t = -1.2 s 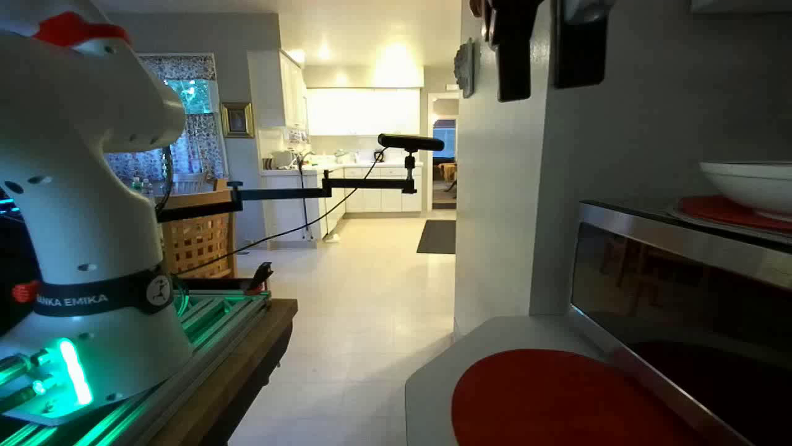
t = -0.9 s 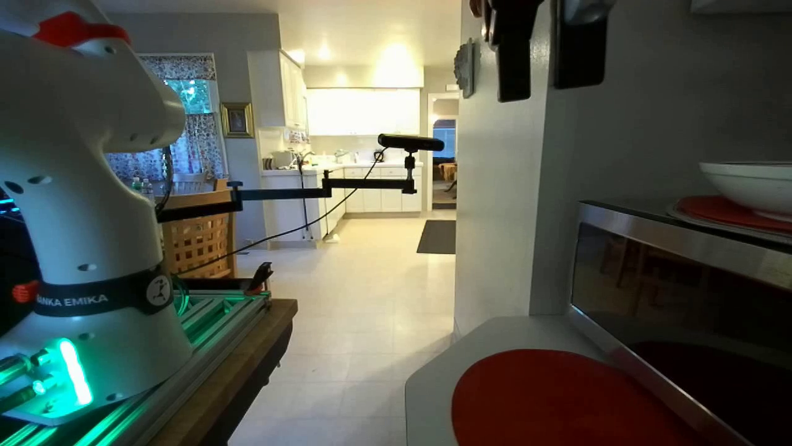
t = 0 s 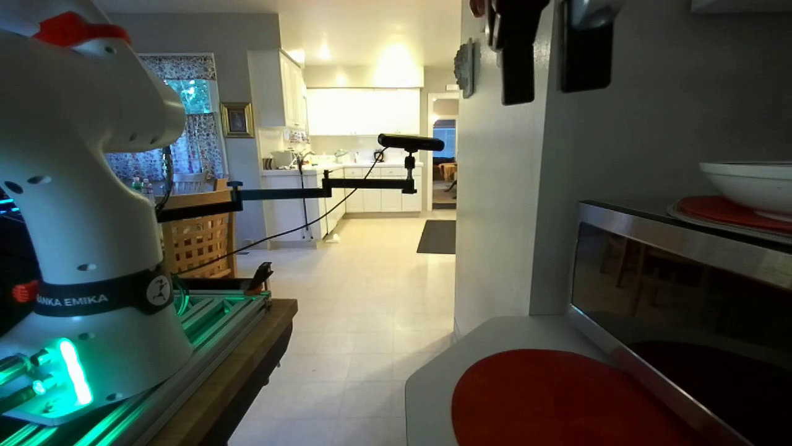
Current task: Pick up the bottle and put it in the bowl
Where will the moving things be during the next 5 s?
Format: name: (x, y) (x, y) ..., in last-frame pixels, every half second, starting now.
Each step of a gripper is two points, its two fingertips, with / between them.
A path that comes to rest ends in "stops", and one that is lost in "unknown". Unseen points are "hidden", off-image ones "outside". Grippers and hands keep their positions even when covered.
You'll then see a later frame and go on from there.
black two-finger gripper: (519, 103)/(585, 89) (597, 162)/(709, 173) (661, 232)/(777, 271) (755, 302)/(791, 353) outside outside outside outside outside outside (739, 117)/(790, 106)

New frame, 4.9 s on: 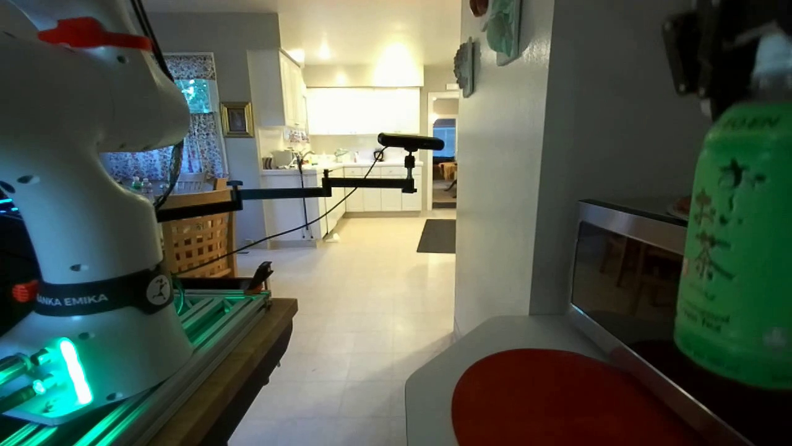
green tea bottle: (755, 230) (760, 161) (766, 91) (770, 45) hidden hidden hidden hidden hidden hidden hidden
black two-finger gripper: (740, 121)/(791, 111) (731, 87)/(775, 74) (721, 52)/(758, 36) (747, 36)/(769, 19) outside outside outside outside outside outside outside

